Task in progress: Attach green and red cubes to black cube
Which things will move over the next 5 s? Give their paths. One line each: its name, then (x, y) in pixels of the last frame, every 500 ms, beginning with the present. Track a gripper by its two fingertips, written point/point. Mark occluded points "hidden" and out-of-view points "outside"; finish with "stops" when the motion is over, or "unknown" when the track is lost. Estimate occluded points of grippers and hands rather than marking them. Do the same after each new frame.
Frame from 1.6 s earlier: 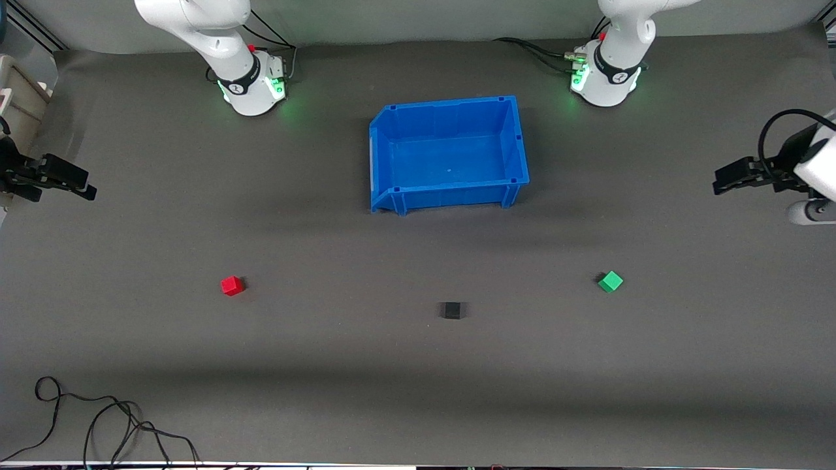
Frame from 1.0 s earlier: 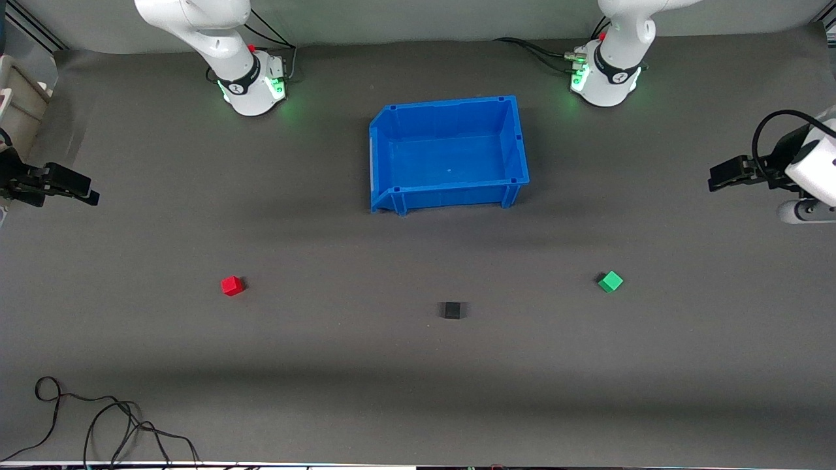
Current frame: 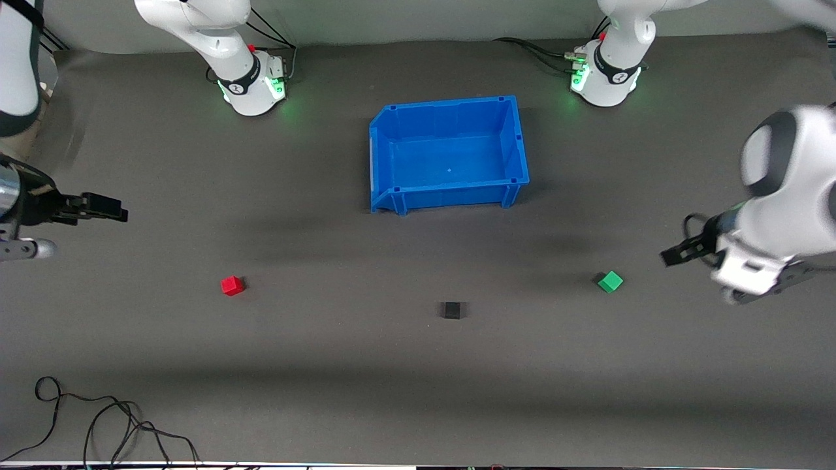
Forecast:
green cube: (610, 281) (610, 281) (610, 281) (609, 281) (608, 281) (607, 281) (605, 284) (601, 291) (597, 297) (544, 302) (502, 304)
robot's left gripper: (666, 256)/(709, 238) (630, 288)/(659, 263) (604, 283)/(627, 260) (605, 291)/(625, 270) (602, 292)/(620, 272) (595, 291)/(612, 270) (605, 292)/(621, 273) (611, 290)/(619, 279) (608, 307)/(612, 293) (529, 313)/(530, 298) (513, 309)/(513, 294)
robot's right gripper: (80, 221)/(126, 218) (125, 259)/(167, 252) (166, 287)/(203, 276) (205, 298)/(239, 286) (214, 298)/(247, 286) (218, 299)/(248, 288) (226, 299)/(246, 292) (227, 299)/(244, 293) (226, 299)/(243, 293) (234, 295)/(247, 292) (230, 288)/(238, 292)

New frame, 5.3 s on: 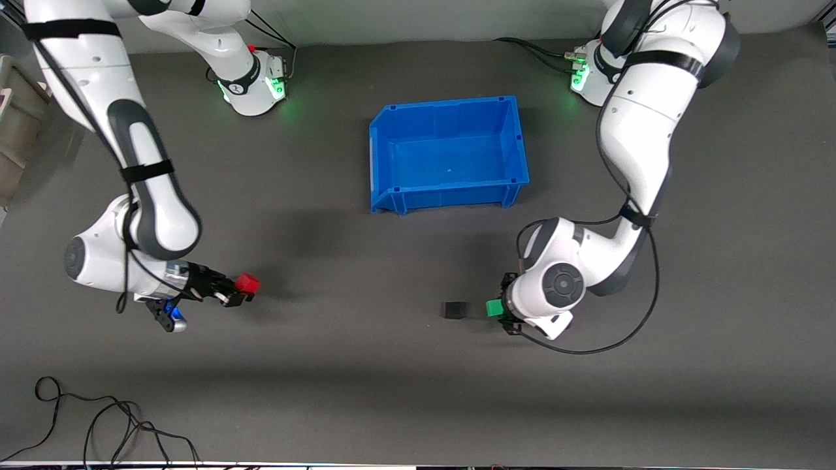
red cube: (247, 285) (304, 279) (353, 280) (386, 286) (396, 299) (408, 300) (412, 297) stops
green cube: (495, 308) (479, 317) (470, 315) (467, 314) (462, 311) (447, 304) stops
black cube: (455, 311) (454, 311) (454, 312) (452, 313) (447, 311) (433, 303) stops
robot's left gripper: (503, 315)/(502, 300) (486, 326)/(486, 311) (475, 324)/(475, 310) (473, 323)/(473, 308) (468, 320)/(469, 306) (452, 311)/(453, 297) (452, 313)/(453, 299) (451, 313)/(453, 299) (451, 312)/(453, 298) (451, 309)/(453, 295) (451, 317)/(455, 289)
robot's right gripper: (243, 289)/(251, 297) (298, 278)/(302, 292) (348, 276)/(347, 291) (384, 280)/(382, 294) (390, 293)/(388, 308) (398, 297)/(396, 311) (406, 291)/(405, 305) stops

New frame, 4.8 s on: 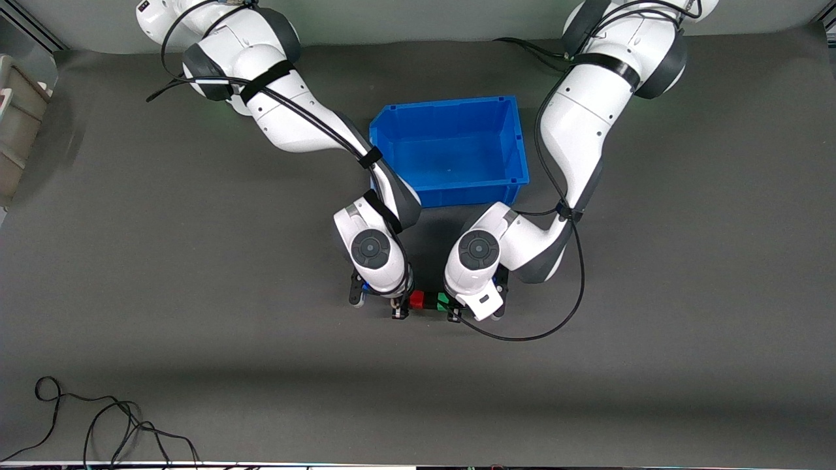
robot's left gripper: (451, 311)/(454, 294) (471, 334)/(477, 299) (566, 336)/(589, 302) (663, 294)/(703, 273) (693, 229)/(743, 219) (692, 200)/(743, 192) (692, 222)/(741, 215) (696, 237)/(747, 230) (693, 237)/(744, 232) stops
robot's right gripper: (410, 294)/(408, 307) (410, 294)/(408, 308) (413, 289)/(410, 318) (391, 269)/(398, 307) (274, 229)/(308, 258) (138, 219)/(188, 228) (121, 221)/(171, 226) (123, 221)/(173, 226) (103, 219)/(151, 223) (82, 202)/(127, 206) (69, 190)/(114, 193)

